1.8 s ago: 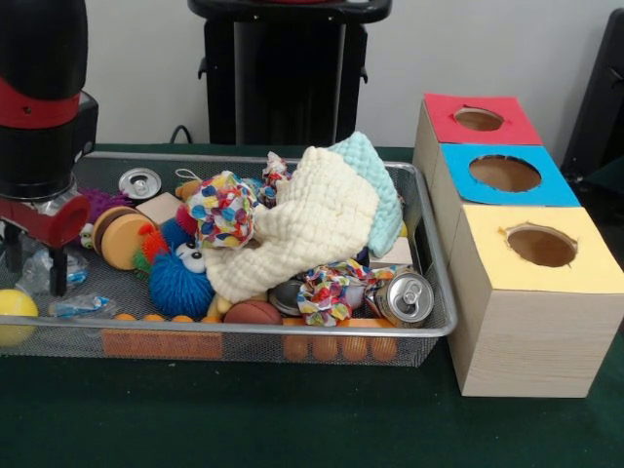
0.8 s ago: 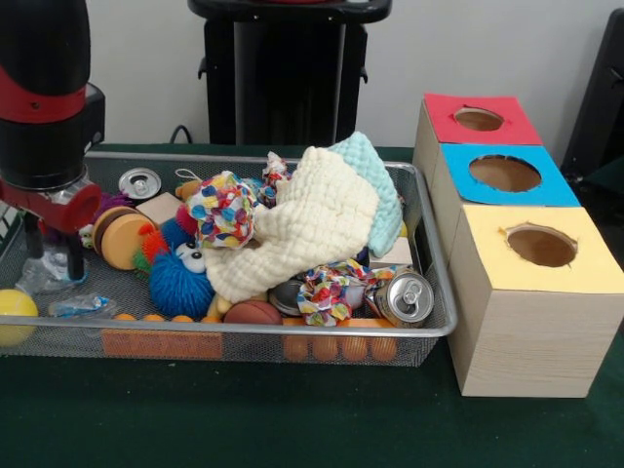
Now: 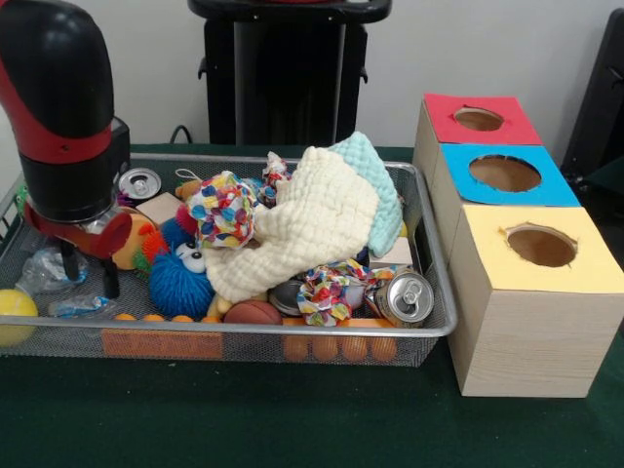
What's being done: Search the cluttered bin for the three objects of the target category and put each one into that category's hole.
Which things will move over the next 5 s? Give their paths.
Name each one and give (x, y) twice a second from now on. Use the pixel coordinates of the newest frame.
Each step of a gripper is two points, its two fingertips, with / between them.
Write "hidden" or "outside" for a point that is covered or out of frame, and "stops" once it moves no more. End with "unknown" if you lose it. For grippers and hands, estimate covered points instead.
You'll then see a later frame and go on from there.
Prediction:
gripper: (98, 293)/(69, 280) (97, 290)/(67, 278) (92, 285)/(61, 272) (96, 264)/(65, 252) (82, 249)/(53, 237) (53, 251)/(26, 238) (58, 255)/(31, 243) (56, 256)/(29, 245) (56, 257)/(29, 245) (52, 261)/(25, 250) (39, 260)/(39, 260)

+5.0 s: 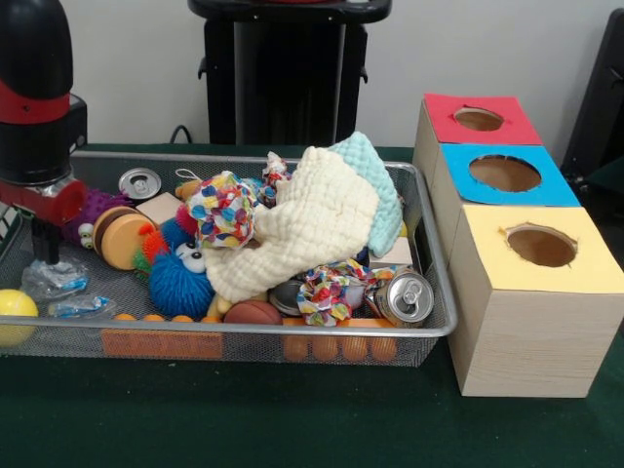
crushed clear plastic bottle: (54, 279) (54, 279) (54, 278) (54, 278) (49, 280) (47, 279) (39, 276) (41, 272) (28, 267) (25, 265) (48, 249)
gripper: (38, 260)/(38, 260) (39, 259)/(39, 259) (48, 255)/(48, 255) (75, 257)/(47, 247) (94, 278)/(65, 268) (91, 280)/(62, 271) (81, 281)/(51, 270) (64, 281)/(34, 268) (53, 282)/(28, 269) (24, 277)/(22, 276) (57, 258)/(55, 257)

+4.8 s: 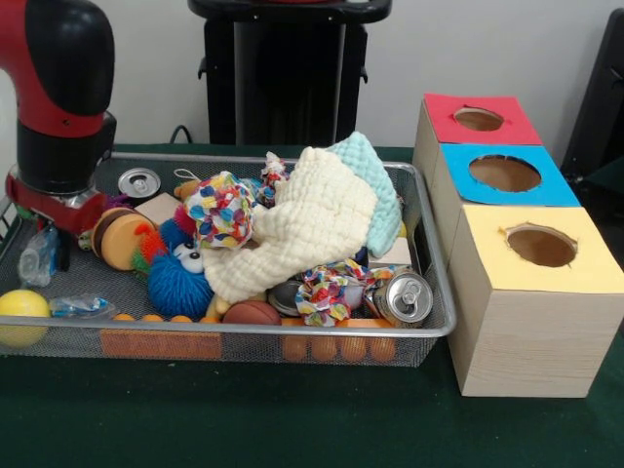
crushed clear plastic bottle: (39, 257) (70, 231) (86, 211) (97, 195) (123, 176) (188, 149) (259, 131) (322, 122) (370, 122) (398, 135) (422, 145)
gripper: (48, 263)/(46, 262) (83, 241)/(81, 240) (95, 222)/(93, 221) (97, 211)/(95, 210) (127, 196)/(125, 196) (183, 171)/(181, 170) (264, 147)/(262, 146) (318, 141)/(316, 141) (363, 137)/(360, 137) (391, 151)/(388, 151) (416, 161)/(413, 161)

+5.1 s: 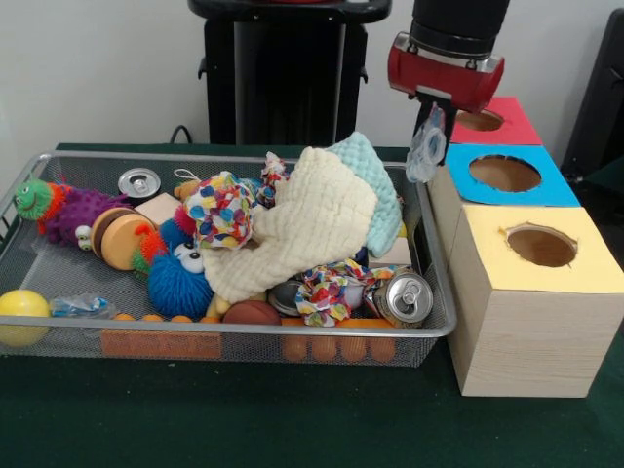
crushed clear plastic bottle: (427, 145) (457, 115) (475, 112) (477, 144) (489, 158) (499, 167) (500, 173) (491, 168) (491, 157) (499, 156) (504, 170)
gripper: (419, 159)/(417, 159) (449, 131)/(446, 130) (469, 129)/(467, 128) (470, 165)/(468, 164) (486, 173)/(483, 172) (510, 175)/(507, 174) (492, 193)/(490, 192) (488, 184)/(485, 183) (484, 168)/(482, 168) (494, 169)/(492, 169) (495, 189)/(493, 188)

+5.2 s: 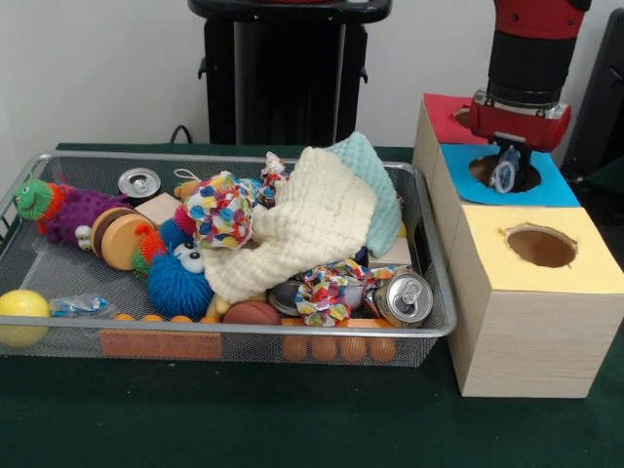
crumpled polka-dot paper ball: (220, 211) (220, 211) (220, 211) (220, 211) (220, 211) (220, 211) (220, 211) (219, 215) (210, 237) (206, 249) (208, 236)
gripper: (499, 195)/(497, 194) (513, 201)/(486, 195) (513, 193)/(485, 185) (521, 145)/(487, 136) (516, 139)/(482, 129) (430, 157)/(399, 145) (288, 166)/(263, 150) (219, 182)/(197, 166) (207, 225)/(183, 210) (201, 250)/(177, 235) (207, 228)/(181, 213)

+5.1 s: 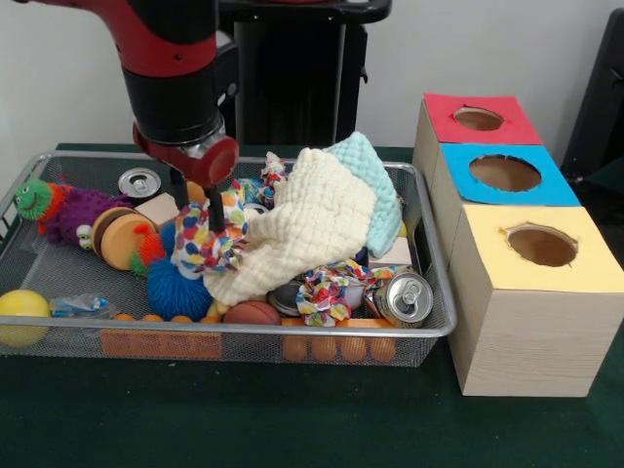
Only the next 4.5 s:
crumpled polka-dot paper ball: (209, 235) (202, 234) (196, 234) (202, 221) (220, 202) (237, 193) (244, 198) (240, 184) (221, 174) (216, 222)
gripper: (205, 225)/(179, 209) (199, 222)/(170, 207) (189, 220)/(160, 205) (194, 213)/(165, 199) (221, 181)/(192, 168) (235, 171)/(216, 163) (242, 165)/(242, 165) (229, 148)/(229, 148) (218, 136)/(209, 133) (234, 141)/(204, 129)

